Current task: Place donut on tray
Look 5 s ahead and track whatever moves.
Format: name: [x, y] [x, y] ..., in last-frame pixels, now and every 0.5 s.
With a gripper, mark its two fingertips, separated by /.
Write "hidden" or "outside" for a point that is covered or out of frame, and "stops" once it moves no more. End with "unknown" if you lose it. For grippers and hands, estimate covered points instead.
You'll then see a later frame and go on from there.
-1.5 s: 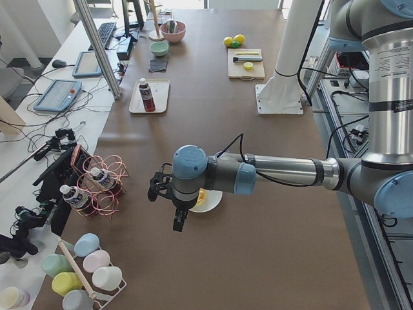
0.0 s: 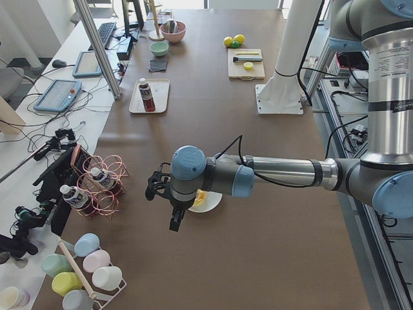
round white plate: [200, 192] [200, 192] [200, 192] [200, 192] [200, 192] [200, 192] [200, 190] [200, 187] [197, 170] [192, 143] [189, 119]
robot's left gripper: [175, 225]/[183, 201] [180, 232]/[188, 208] [188, 231]/[193, 208] [197, 227]/[200, 205] [202, 224]/[204, 204] [200, 221]/[203, 203] [199, 217]/[201, 205] [199, 210]/[199, 208] [198, 193]/[198, 193] [192, 164]/[192, 164] [187, 140]/[187, 140]

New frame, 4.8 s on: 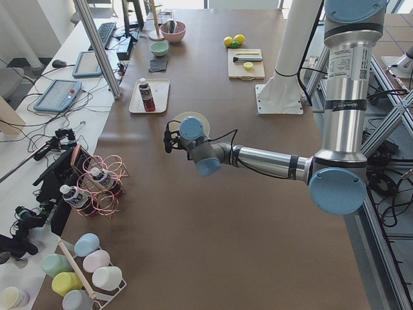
round white plate: [190, 128] [187, 109] [185, 90] [185, 74] [191, 65] stops
golden yellow donut: hidden hidden hidden [182, 77] [188, 68] stops
robot's left gripper: [189, 150]/[189, 150] [183, 125]/[183, 125] [184, 101]/[184, 100] [188, 83]/[188, 83] [197, 76]/[196, 76] stops
robot's right gripper: outside [189, 6]/[189, 1] [183, 16]/[184, 12] [182, 30]/[183, 27] [188, 51]/[189, 48] [192, 57]/[192, 54] stops

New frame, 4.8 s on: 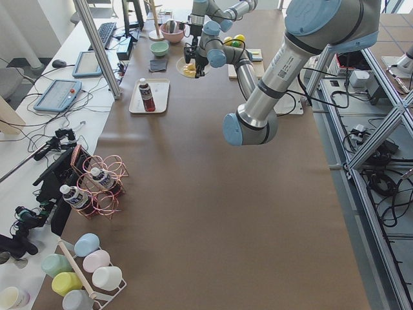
round white plate: [193, 67] [193, 67] [192, 67] [192, 67] [191, 68] [190, 68] [179, 71] [165, 75] [151, 79] [148, 84] [148, 90]
golden yellow donut: [190, 69] [189, 70] [189, 70] [188, 71] [188, 72] [186, 73] [176, 76] [162, 80] [148, 84] [145, 89] [145, 94]
robot's left gripper: [196, 78]/[196, 78] [196, 78]/[196, 78] [195, 79]/[195, 78] [193, 78]/[193, 77] [193, 81]/[192, 75] [193, 83]/[192, 71] [190, 83]/[189, 71] [186, 86]/[185, 74] [181, 88]/[181, 76] [176, 90]/[176, 78] [171, 104]/[172, 91]
robot's right gripper: [192, 58]/[192, 56] [193, 59]/[193, 57] [193, 59]/[193, 58] [193, 59]/[193, 59] [192, 59]/[193, 59] [192, 58]/[192, 58] [186, 61]/[186, 61] [172, 67]/[173, 67] [156, 73]/[156, 73] [155, 80]/[155, 80] [155, 82]/[159, 81]

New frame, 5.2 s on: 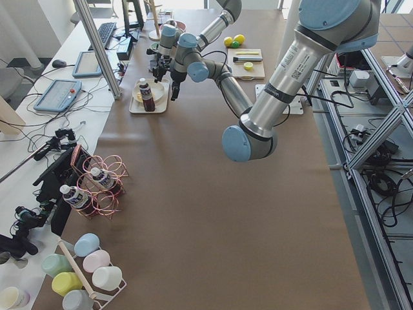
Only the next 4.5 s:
robot's left gripper: [169, 109]/[170, 97] [158, 140]/[162, 127] [162, 165]/[167, 150] [165, 185]/[171, 169] [165, 200]/[170, 183] [166, 216]/[173, 196] [164, 231]/[171, 209] [169, 227]/[175, 204] [175, 218]/[180, 195] [187, 216]/[190, 193]
robot's right gripper: [154, 81]/[160, 79] [154, 72]/[161, 69] [168, 48]/[173, 42] [188, 19]/[188, 10] [198, 5]/outside [203, 4]/outside [207, 0]/outside outside [206, 2]/outside [205, 7]/[205, 2]

